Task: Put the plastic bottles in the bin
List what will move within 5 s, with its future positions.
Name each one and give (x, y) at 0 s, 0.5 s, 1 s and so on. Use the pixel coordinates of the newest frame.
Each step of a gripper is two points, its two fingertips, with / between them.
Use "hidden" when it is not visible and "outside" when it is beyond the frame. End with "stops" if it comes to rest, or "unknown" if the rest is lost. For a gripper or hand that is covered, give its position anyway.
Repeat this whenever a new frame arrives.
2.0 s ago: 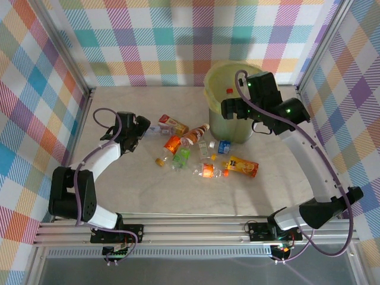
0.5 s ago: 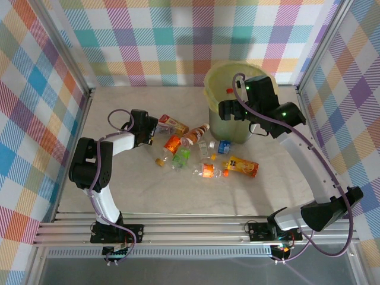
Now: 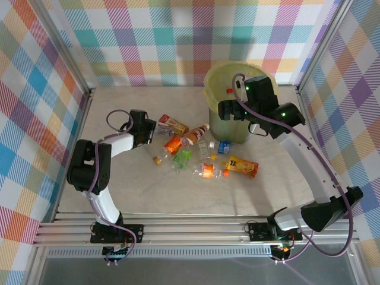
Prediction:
clear bottle with pale purple label: (158, 129) (158, 121) (163, 107) (179, 104) (195, 100) (206, 92) (215, 83) (225, 78) (230, 84) (227, 91) (224, 97)
robot's left gripper: (152, 134)/(154, 125) (147, 127)/(150, 119) (156, 103)/(163, 99) (183, 95)/(189, 100) (195, 92)/(201, 100) (199, 91)/(205, 99) (195, 89)/(207, 107) (165, 90)/(185, 100) (152, 99)/(174, 101) (148, 102)/(169, 102) (149, 106)/(169, 105)
robot's right gripper: (223, 107)/(247, 104) (222, 108)/(246, 104) (214, 103)/(237, 100) (202, 83)/(220, 79) (189, 82)/(206, 79) (189, 92)/(201, 90) (195, 87)/(204, 85) (226, 52)/(238, 50) (223, 71)/(234, 69) (216, 77)/(229, 77) (216, 77)/(234, 77)

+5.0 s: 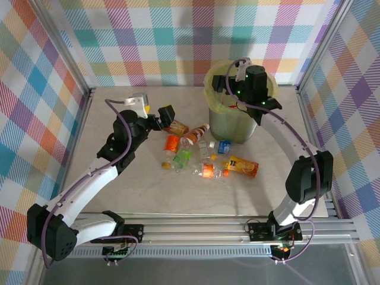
brown striped bottle: (194, 135) (194, 135) (194, 135) (194, 135) (194, 135) (195, 135) (192, 123) (189, 94) (199, 85) (216, 94) (233, 103)
robot's left gripper: (149, 106)/(169, 105) (152, 126)/(172, 125) (167, 129)/(185, 128) (179, 130)/(198, 135) (183, 133)/(200, 141) (185, 135)/(196, 141) (184, 127)/(194, 132) (173, 108)/(184, 111) (206, 70)/(217, 74) (227, 85)/(236, 90) (226, 83)/(242, 92)
robot's right gripper: (216, 77)/(234, 77) (230, 80)/(253, 83) (254, 117)/(278, 125) (261, 120)/(284, 131) (260, 121)/(283, 131) (259, 122)/(281, 132) (256, 122)/(279, 132) (256, 121)/(278, 131) (259, 124)/(282, 134) (264, 125)/(288, 136) (259, 134)/(284, 142)

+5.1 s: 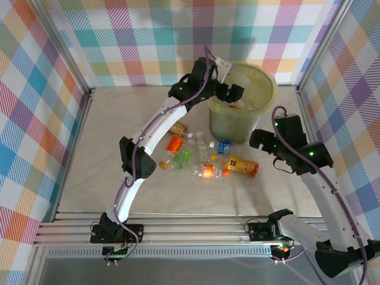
clear bottle with orange cap and label: (210, 171) (210, 171) (210, 171) (210, 171) (210, 171) (210, 171) (210, 171) (211, 172) (211, 172) (210, 164) (210, 153)
robot's left gripper: (226, 81)/(242, 90) (216, 68)/(236, 78) (180, 83)/(203, 92) (174, 128)/(192, 140) (194, 155)/(203, 175) (200, 160)/(205, 181) (204, 165)/(207, 185) (204, 168)/(207, 186) (203, 173)/(205, 182) (202, 168)/(205, 178) (197, 149)/(202, 159)
robot's right gripper: (256, 137)/(280, 144) (241, 154)/(263, 156) (233, 158)/(253, 159) (233, 156)/(253, 157) (237, 154)/(258, 159) (241, 153)/(261, 159) (241, 152)/(262, 158) (241, 152)/(262, 158) (241, 151)/(262, 158) (241, 150)/(261, 157) (235, 136)/(250, 143)

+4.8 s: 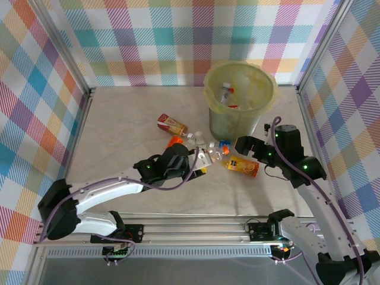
clear bottle with orange cap and label: (210, 157) (210, 146) (210, 135) (217, 114) (225, 92) (233, 74) (240, 80) (237, 87) stops
robot's left gripper: (200, 157)/(204, 168) (200, 139)/(206, 149) (203, 134)/(211, 144) (202, 129)/(214, 145) (185, 117)/(206, 136) (160, 110)/(185, 118) (154, 113)/(178, 118) (153, 115)/(177, 119) (152, 119)/(175, 121) (147, 121)/(170, 121) (145, 122)/(168, 121)
robot's right gripper: (238, 143)/(256, 150) (225, 123)/(235, 128) (215, 115)/(221, 119) (217, 111)/(220, 113) (222, 72)/(227, 72) (235, 54)/(242, 53) (237, 60)/(244, 58) (229, 72)/(243, 67) (225, 73)/(248, 70) (236, 134)/(258, 133) (230, 158)/(250, 156)

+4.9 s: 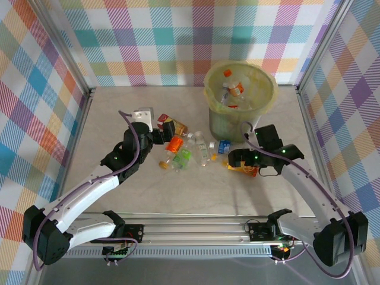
yellow-labelled juice bottle: (237, 164) (237, 164) (237, 164) (236, 166) (231, 171) (227, 174) (224, 174) (221, 163) (230, 104) (242, 71) (235, 78)
robot's right gripper: (232, 159)/(251, 158) (227, 157)/(246, 153) (227, 160)/(246, 157) (227, 160)/(246, 159) (222, 166)/(241, 168) (218, 177)/(236, 177) (219, 181)/(229, 180) (216, 170)/(225, 168) (223, 114)/(234, 111) (238, 74)/(249, 74) (228, 81)/(236, 81)

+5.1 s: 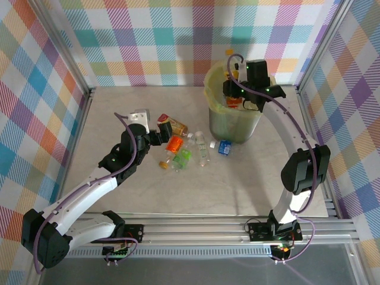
yellow-labelled juice bottle: (233, 81) (224, 91) stops
blue-labelled water bottle: (226, 148) (226, 148) (226, 148) (226, 148) (226, 148) (226, 148) (225, 148) (225, 149) (223, 150) (221, 152) (218, 149)
robot's left gripper: (143, 123)/(165, 122) (143, 123)/(165, 122) (143, 124)/(165, 122) (138, 127)/(159, 123) (138, 130)/(158, 124) stops
robot's right gripper: (226, 86)/(235, 86) (222, 87)/(238, 86) (222, 84)/(237, 83) (215, 105)/(234, 100) (215, 160)/(234, 147) (218, 160)/(233, 145) (219, 157)/(233, 142) (219, 157)/(232, 142) (220, 161)/(231, 149) (221, 161)/(230, 153) (217, 155)/(226, 146)

